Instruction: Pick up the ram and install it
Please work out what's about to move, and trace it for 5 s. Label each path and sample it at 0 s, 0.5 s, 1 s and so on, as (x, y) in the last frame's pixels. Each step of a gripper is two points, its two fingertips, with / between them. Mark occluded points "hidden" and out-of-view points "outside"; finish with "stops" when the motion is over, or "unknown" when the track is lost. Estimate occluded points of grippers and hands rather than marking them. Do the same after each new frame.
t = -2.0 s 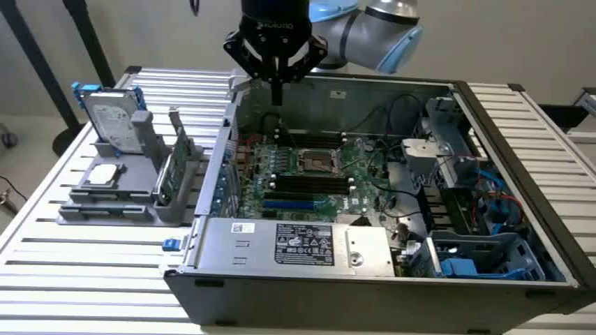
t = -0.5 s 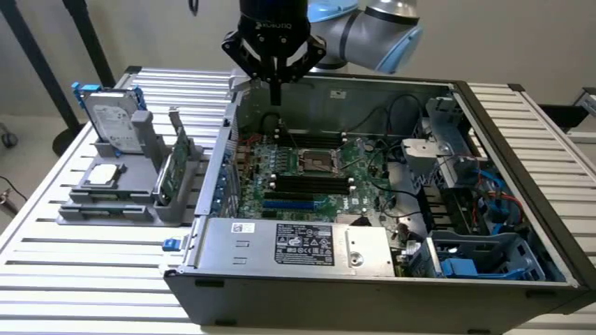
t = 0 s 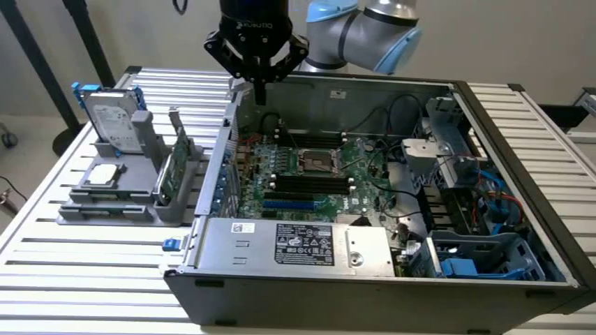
gripper: (263, 101)/(263, 101) (247, 101)/(247, 101) (231, 101)/(231, 101) (215, 102)/(214, 102) (199, 103)/(198, 103) (182, 105)/(182, 105) (166, 107)/(165, 107) (149, 109)/(149, 109) (133, 111)/(132, 111) (116, 113)/(116, 113) (100, 115)/(99, 115)

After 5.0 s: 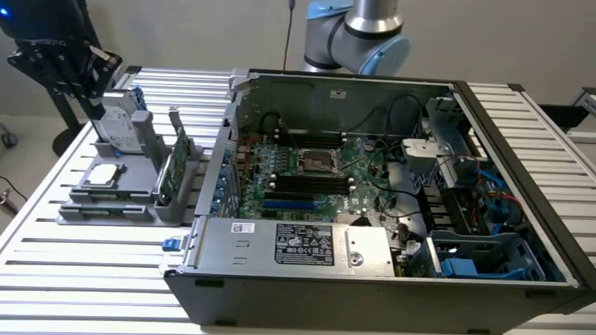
gripper: (100, 115)/(99, 115) (83, 117)/(83, 117) (69, 119)/(68, 119) (64, 121)/(64, 121) (64, 121)/(64, 121) (67, 123)/(67, 123) (70, 126)/(69, 126) (72, 131)/(71, 131) stops

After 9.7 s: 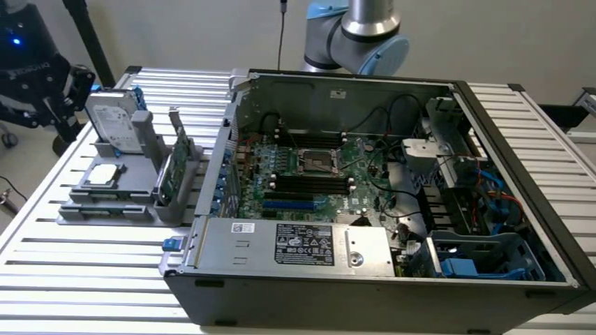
gripper: (68, 139)/(68, 139) (68, 140)/(68, 140) (69, 142)/(69, 142) (70, 143)/(69, 144) (71, 146)/(70, 146) (72, 148)/(72, 148) (74, 151)/(73, 151) (76, 154)/(75, 154) (78, 158)/(78, 158) (82, 160)/(80, 165) (87, 161)/(79, 174)

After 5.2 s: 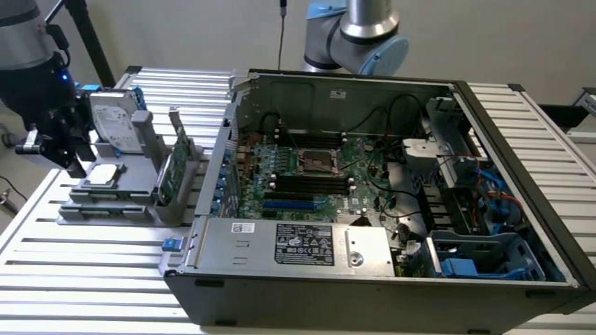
gripper: (88, 162)/(79, 177) (89, 168)/(80, 183) (91, 174)/(82, 189) (92, 179)/(84, 194) (94, 184)/(85, 199) (96, 188)/(88, 203) (98, 191)/(90, 207) (100, 195)/(93, 210) (102, 198)/(95, 214) (104, 202)/(97, 217) (107, 205)/(100, 220)

